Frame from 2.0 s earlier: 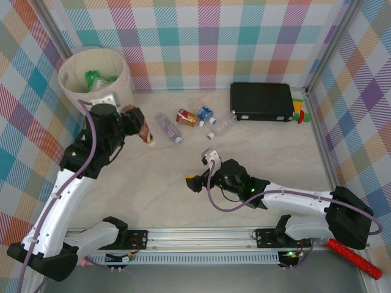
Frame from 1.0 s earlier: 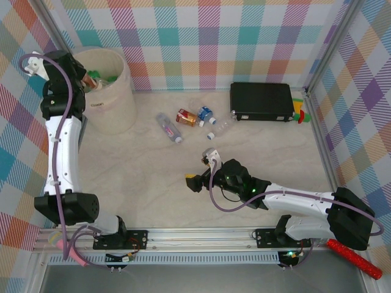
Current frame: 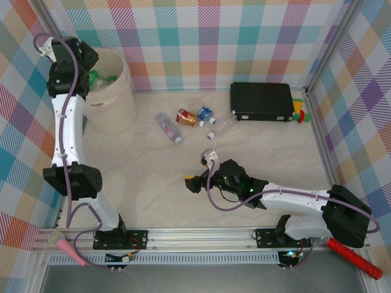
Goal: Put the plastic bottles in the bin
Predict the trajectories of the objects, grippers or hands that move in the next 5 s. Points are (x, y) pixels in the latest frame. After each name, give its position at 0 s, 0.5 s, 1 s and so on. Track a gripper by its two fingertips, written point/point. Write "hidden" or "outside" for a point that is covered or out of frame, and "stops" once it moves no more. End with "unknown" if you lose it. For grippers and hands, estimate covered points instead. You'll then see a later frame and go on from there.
clear bottle with pink label: (169, 128) (169, 128) (169, 128) (169, 128) (169, 128) (168, 127) (168, 129) (169, 135) (178, 154) (175, 160) (172, 161)
robot's left gripper: (67, 71)/(85, 51) (110, 101)/(131, 87) (126, 153)/(147, 144) (118, 175)/(137, 166) (117, 178)/(137, 170) (121, 178)/(141, 170) (122, 179)/(142, 171) (131, 176)/(149, 167) (149, 166)/(165, 156) (161, 153)/(175, 143) (161, 153)/(172, 146)
robot's right gripper: (185, 177)/(200, 163) (187, 174)/(204, 161) (184, 149)/(202, 140) (175, 141)/(188, 136) (167, 138)/(179, 135) (171, 140)/(181, 136) (173, 141)/(178, 139) (179, 153)/(184, 150) (190, 172)/(195, 168) (187, 178)/(191, 173) (184, 179)/(188, 175)

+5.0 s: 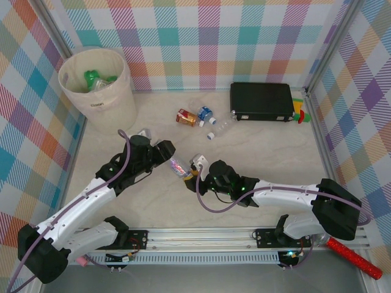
clear bottle with pink label: (172, 161) (172, 162) (166, 158) (139, 136) (119, 112) (104, 88) (91, 62) hidden (103, 70) stops
robot's left gripper: (161, 153)/(172, 146) (162, 154)/(169, 149) (158, 153)/(165, 149) (121, 125)/(131, 121) (103, 105)/(115, 101) (78, 79)/(90, 73) (64, 55)/(73, 47) (71, 48)/(79, 41) (81, 58)/(93, 49) (79, 62)/(97, 51) (86, 75)/(108, 62)
robot's right gripper: (184, 179)/(188, 175) (184, 180)/(188, 176) (180, 184)/(195, 168) (183, 180)/(199, 165) (186, 179)/(201, 163) (186, 179)/(201, 163) (186, 180)/(201, 164) (186, 180)/(201, 164) (186, 179)/(202, 164) (186, 178)/(202, 163) (188, 175)/(205, 161)

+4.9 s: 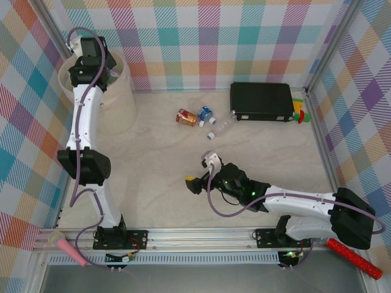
robot's left gripper: (80, 71)/(101, 57) (122, 101)/(147, 93) (147, 138)/(173, 136) (145, 161)/(168, 158) (144, 165)/(167, 161) (144, 165)/(167, 162) (144, 166)/(166, 162) (143, 167)/(165, 163) (142, 167)/(165, 164) stops
robot's right gripper: (187, 177)/(203, 162) (194, 173)/(213, 160) (219, 164)/(242, 160) (237, 162)/(261, 165) (219, 155)/(239, 159) (211, 140)/(229, 145) (208, 132)/(223, 138) (211, 132)/(224, 137) (214, 134)/(224, 138) (215, 138)/(225, 143) (218, 142)/(223, 144)

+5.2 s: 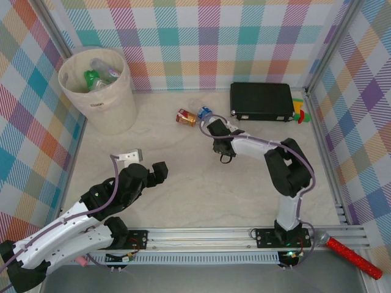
clear unlabelled bottle: (227, 130) (210, 131) (186, 146) (179, 159) (176, 160) (163, 157) (134, 138) hidden hidden hidden hidden
robot's left gripper: (140, 169)/(162, 164) (148, 166)/(168, 160) (159, 152)/(174, 143) (164, 150)/(178, 144) (168, 151)/(177, 148) (154, 147)/(164, 144) (112, 126)/(126, 121) (83, 95)/(98, 87) (60, 71)/(71, 60) (70, 52)/(81, 42) (77, 60)/(97, 45)
robot's right gripper: (221, 147)/(226, 148) (209, 150)/(215, 148) (190, 167)/(195, 163) (183, 175)/(186, 170) (181, 178)/(188, 169) (181, 179)/(195, 162) (188, 171)/(204, 155) (193, 168)/(211, 153) (193, 168)/(210, 153) (191, 169)/(209, 155) (190, 171)/(208, 157)

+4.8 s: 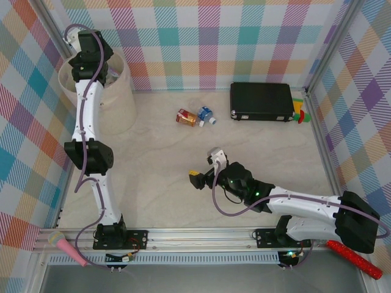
robot's left gripper: (78, 61)/(96, 46) (70, 59)/(90, 43) (85, 50)/(96, 43) (99, 60)/(109, 54) (75, 68)/(85, 60) (88, 54)/(98, 46) (85, 72)/(95, 64) (76, 63)/(89, 51) (105, 108)/(125, 94) (134, 148)/(156, 142) (137, 160)/(160, 155)
robot's right gripper: (190, 171)/(208, 157) (190, 171)/(208, 157) (190, 171)/(208, 157) (191, 170)/(209, 157) (191, 170)/(209, 158) (190, 171)/(208, 158) (190, 171)/(208, 158) (189, 170)/(207, 158) (190, 170)/(208, 159) (193, 139)/(214, 134) (191, 127)/(210, 124)

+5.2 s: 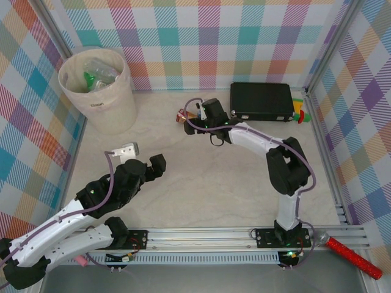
amber bottle with red label: (189, 118) (189, 118) (189, 118) (190, 117) (190, 117) (185, 119) (178, 121) (163, 150) (167, 151) (166, 153) (156, 152)
robot's left gripper: (137, 162)/(159, 156) (133, 163)/(156, 157) (135, 162)/(158, 157) (139, 162)/(162, 157) (138, 163)/(161, 158) (137, 163)/(160, 158) (135, 163)/(157, 156) (140, 159)/(159, 152) (156, 150)/(167, 142) (163, 149)/(170, 144) (151, 147)/(160, 143)
robot's right gripper: (188, 125)/(205, 122) (181, 118)/(198, 114) (179, 120)/(196, 115) (182, 132)/(196, 127) (184, 132)/(194, 129) (189, 133)/(193, 132) (182, 136)/(186, 134) (172, 164)/(176, 160) (175, 167)/(179, 162) (171, 171)/(181, 158) (176, 177)/(193, 158)

